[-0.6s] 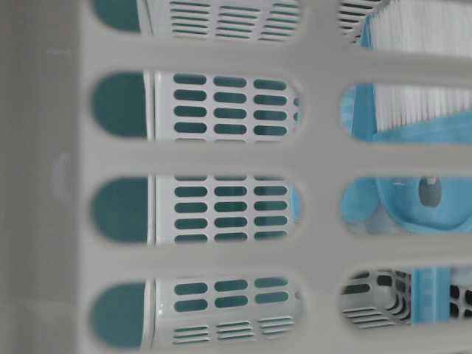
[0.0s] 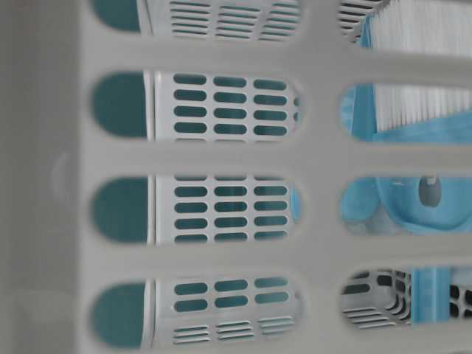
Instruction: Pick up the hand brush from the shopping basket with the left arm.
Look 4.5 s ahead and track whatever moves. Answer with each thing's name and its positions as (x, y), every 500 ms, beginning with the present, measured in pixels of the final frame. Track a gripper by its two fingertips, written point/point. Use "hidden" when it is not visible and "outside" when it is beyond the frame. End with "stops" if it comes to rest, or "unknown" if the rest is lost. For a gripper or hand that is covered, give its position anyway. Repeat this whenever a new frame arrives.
blue hand brush: (429, 153) (429, 153) (429, 153) (429, 153) (427, 153) (425, 153) (418, 152) (386, 145) hidden hidden
black robot gripper: outside outside outside (402, 314)/(398, 347) outside outside outside (468, 302)/(457, 310) outside outside

